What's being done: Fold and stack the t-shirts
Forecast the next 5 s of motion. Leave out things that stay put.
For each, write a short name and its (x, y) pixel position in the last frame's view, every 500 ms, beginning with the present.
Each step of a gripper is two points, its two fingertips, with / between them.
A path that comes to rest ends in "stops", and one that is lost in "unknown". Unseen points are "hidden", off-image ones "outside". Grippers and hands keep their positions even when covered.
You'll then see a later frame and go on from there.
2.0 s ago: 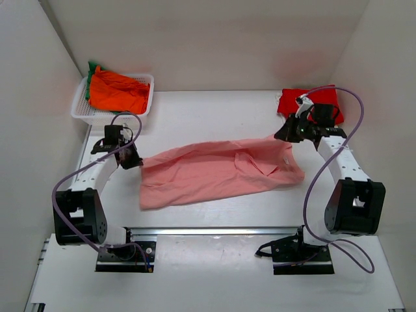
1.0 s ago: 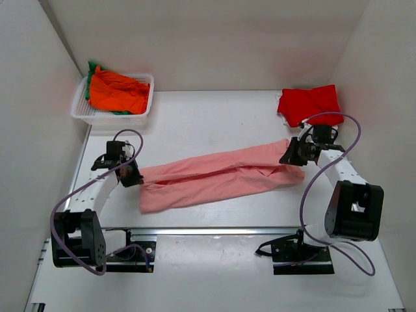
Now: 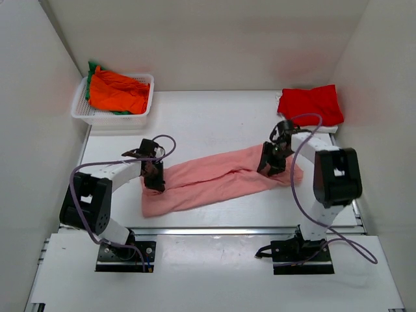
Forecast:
pink t-shirt: (219, 179) (208, 173) (203, 170) (204, 170) (207, 166) (215, 159) stops
robot's left gripper: (164, 190)/(164, 190) (189, 197)/(189, 197) (209, 136)/(209, 136) (218, 132)/(218, 132) (205, 124)/(205, 124) (213, 100)/(213, 100) (180, 187)/(180, 187) (188, 205)/(191, 204) (195, 217)/(201, 217) (202, 218)/(202, 218) (194, 213)/(194, 213)
robot's right gripper: (258, 170)/(267, 173) (227, 111)/(237, 113) (225, 155)/(226, 154) (207, 209)/(208, 209) (228, 194)/(230, 193) (228, 183)/(233, 181) (222, 216)/(223, 215) (235, 202)/(242, 203) (242, 213)/(253, 216) (243, 220)/(245, 220) (240, 220)/(241, 220)

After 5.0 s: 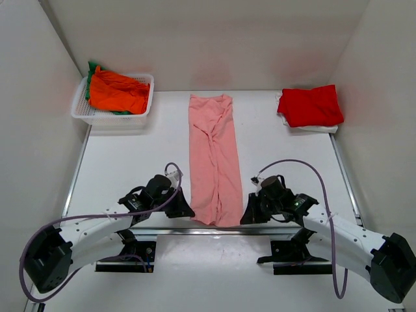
pink t-shirt: (214, 162) (213, 146) (212, 134) (212, 134) (212, 134) (212, 135) (207, 156) (208, 171) (206, 154) (214, 133) (216, 129)
robot's left gripper: (194, 214)/(194, 214) (194, 153)/(194, 153) (184, 139)/(193, 133) (193, 146)/(195, 145) (180, 163)/(191, 161) (194, 167)/(195, 167) (190, 191)/(190, 191) (184, 204)/(184, 204) (180, 152)/(180, 152) (175, 116)/(185, 106) (193, 122)/(204, 114)
robot's right gripper: (241, 221)/(242, 222) (240, 164)/(241, 164) (231, 131)/(237, 131) (239, 159)/(249, 161) (235, 172)/(247, 174) (231, 171)/(233, 171) (234, 188)/(235, 188) (234, 210)/(236, 210) (229, 150)/(230, 150) (235, 112)/(246, 114) (231, 123)/(248, 127)

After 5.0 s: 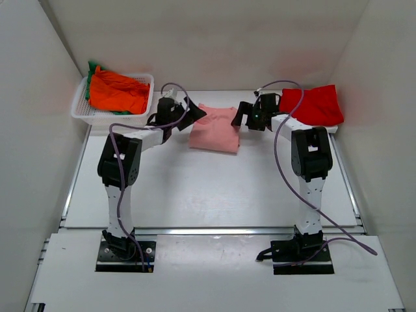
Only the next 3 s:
pink t-shirt: (216, 129) (212, 129) (219, 122) (260, 108) (309, 97) (312, 98) (315, 98)
robot's left gripper: (193, 122)/(204, 114) (198, 120)/(210, 111) (186, 122)/(196, 111) (180, 134)/(190, 123) (182, 142)/(192, 132) (184, 153)/(196, 145) (178, 161)/(193, 158)
robot's right gripper: (231, 123)/(248, 127) (224, 129)/(227, 130) (233, 120)/(234, 121) (272, 97)/(275, 97) (323, 90)/(326, 90) (325, 78)/(349, 75) (283, 92)/(312, 88)

